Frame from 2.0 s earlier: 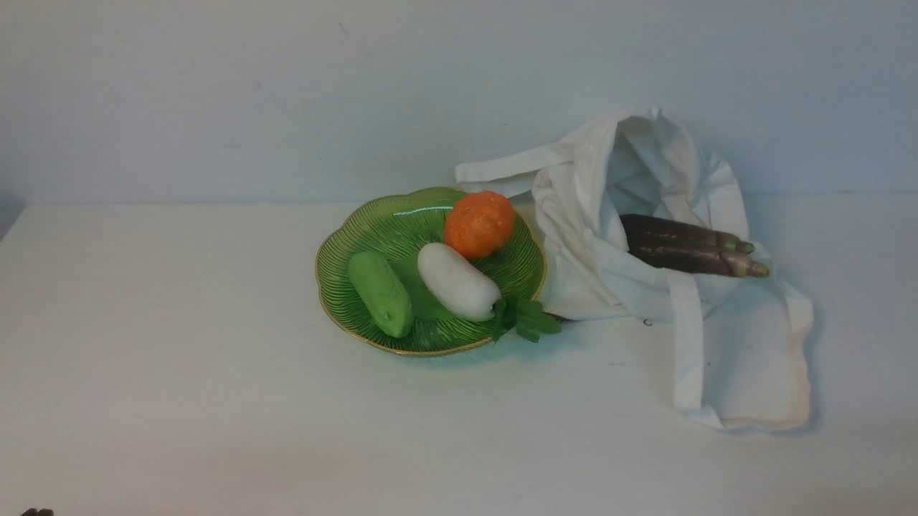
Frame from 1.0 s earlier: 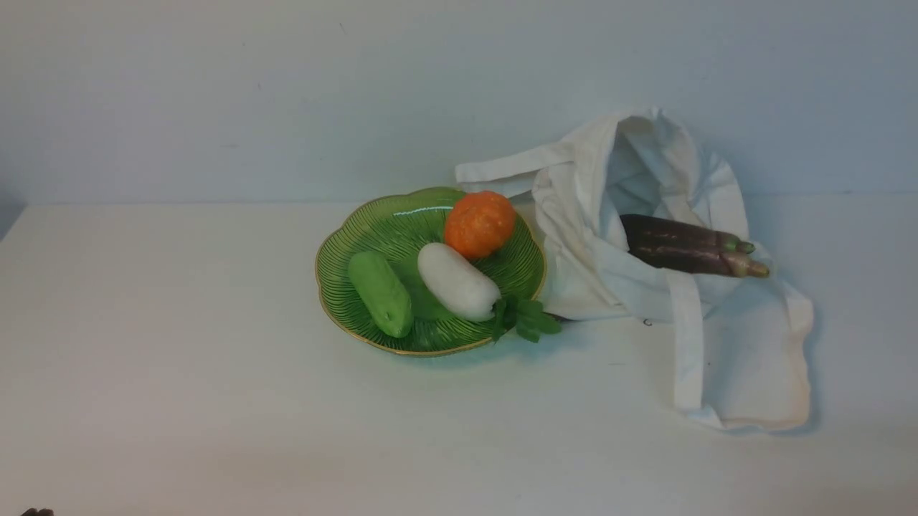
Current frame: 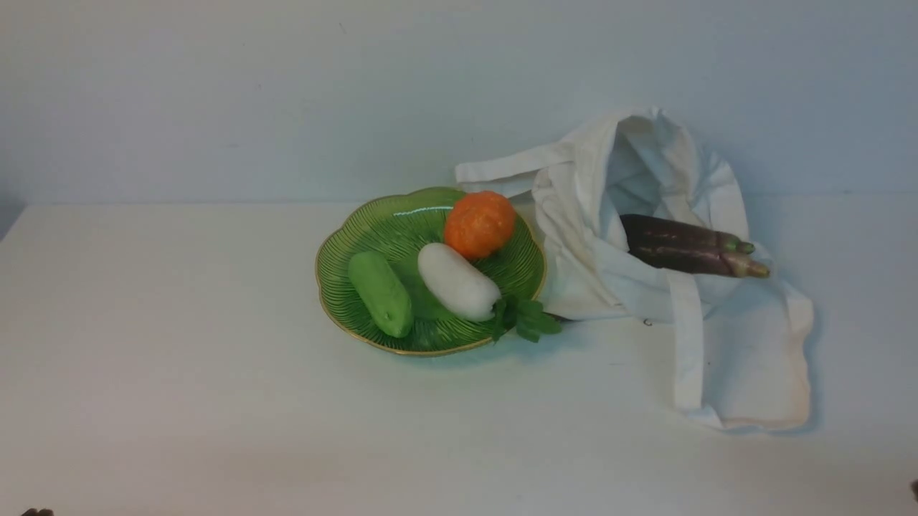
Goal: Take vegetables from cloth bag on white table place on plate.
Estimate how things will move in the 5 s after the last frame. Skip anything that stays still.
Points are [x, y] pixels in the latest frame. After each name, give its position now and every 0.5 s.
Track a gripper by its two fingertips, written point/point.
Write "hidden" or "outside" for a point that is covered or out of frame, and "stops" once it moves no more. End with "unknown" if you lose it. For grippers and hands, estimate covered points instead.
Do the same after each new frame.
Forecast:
purple eggplant with tan stem: [686, 254] [686, 254] [686, 254] [686, 254] [686, 255] [687, 256] [678, 254] [711, 212] [716, 148] [480, 256] [425, 290]
purple eggplant with green stem: [674, 235] [674, 235] [674, 235] [674, 235] [672, 235] [670, 235] [666, 235] [647, 227] stops
robot's right gripper: outside outside [916, 311]/[916, 311] [733, 261]/[749, 259] [672, 223]/[702, 210] [672, 257]/[704, 239] [680, 276]/[705, 261] [746, 235]/[769, 219] [721, 143]/[753, 140] [473, 292]/[498, 285] [437, 281]/[485, 267]

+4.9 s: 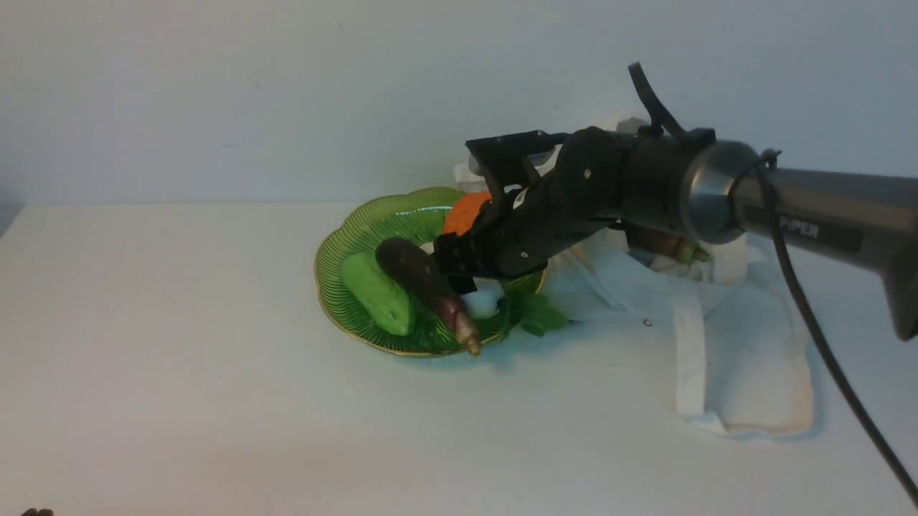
robot's right gripper: [438, 282]/[482, 269] [477, 147]/[526, 117] outside outside outside [857, 451]/[857, 451] [852, 489]/[852, 489] outside outside stops

